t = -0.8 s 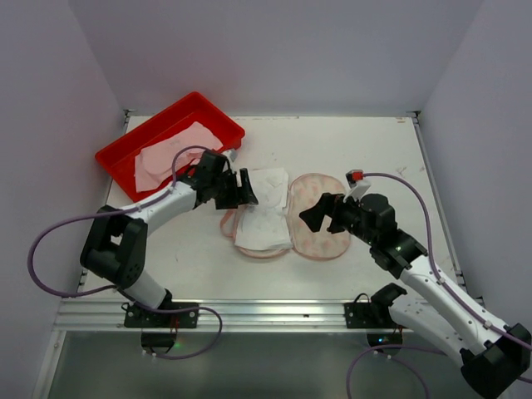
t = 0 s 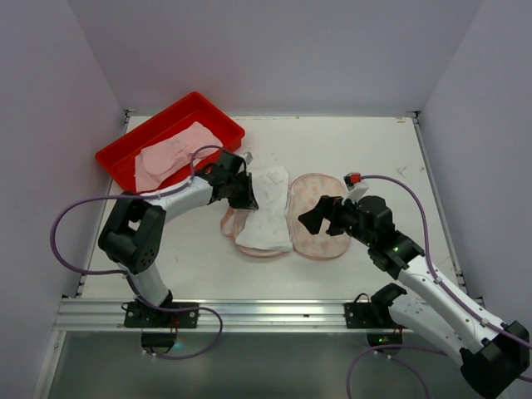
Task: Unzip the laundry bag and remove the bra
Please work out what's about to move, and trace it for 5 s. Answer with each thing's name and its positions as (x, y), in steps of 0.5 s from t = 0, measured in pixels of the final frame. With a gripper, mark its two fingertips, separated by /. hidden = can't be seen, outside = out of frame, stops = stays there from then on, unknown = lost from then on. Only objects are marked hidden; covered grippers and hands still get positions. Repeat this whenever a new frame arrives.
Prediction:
white bra: (266, 210) (263, 191) (203, 131) (187, 115) (172, 144) (175, 153) stops
peach floral mesh laundry bag: (289, 215) (289, 215) (289, 215) (289, 215) (289, 215) (289, 215) (289, 215) (289, 215) (287, 214) (285, 215) (261, 217)
robot's left gripper: (258, 207)/(258, 207) (266, 163)/(266, 163) (190, 94)/(190, 94) (156, 86)/(156, 86) (161, 120)/(161, 120) (165, 159)/(173, 135) (169, 141)/(190, 126) (199, 158)/(215, 148) (198, 126)/(216, 115) (191, 167)/(212, 159) (186, 168)/(209, 164)
robot's right gripper: (300, 217)/(322, 214) (310, 208)/(333, 205) (310, 201)/(334, 198) (304, 205)/(327, 200) (301, 206)/(324, 202) (307, 198)/(331, 201) (335, 196)/(358, 211) (329, 206)/(349, 223) (328, 207)/(348, 222) (323, 201)/(342, 213) (301, 211)/(322, 220)

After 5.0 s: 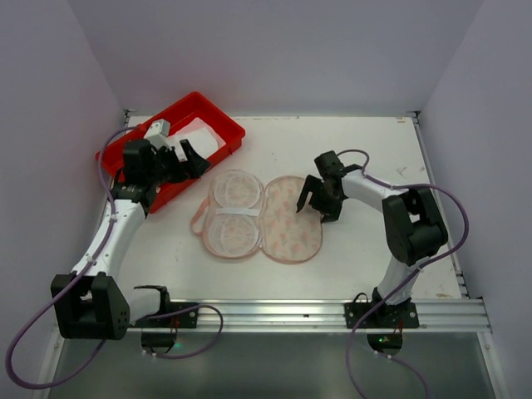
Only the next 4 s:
peach floral mesh laundry bag: (260, 217) (267, 217) (269, 217) (292, 211) (304, 210) stops
robot's left gripper: (186, 168)/(209, 164) (184, 172)/(208, 168) (183, 172)/(207, 168) (183, 172)/(206, 168) (182, 174)/(205, 169) (171, 157)/(196, 152) (89, 186)/(128, 175) (97, 214)/(133, 202) (103, 218)/(137, 205)
robot's right gripper: (299, 210)/(320, 220) (313, 214)/(324, 219) (326, 215)/(326, 215) (336, 170)/(336, 170) (289, 213)/(292, 213) (290, 166)/(315, 167) (405, 198)/(437, 201) (418, 224)/(451, 225) (415, 224)/(448, 225)

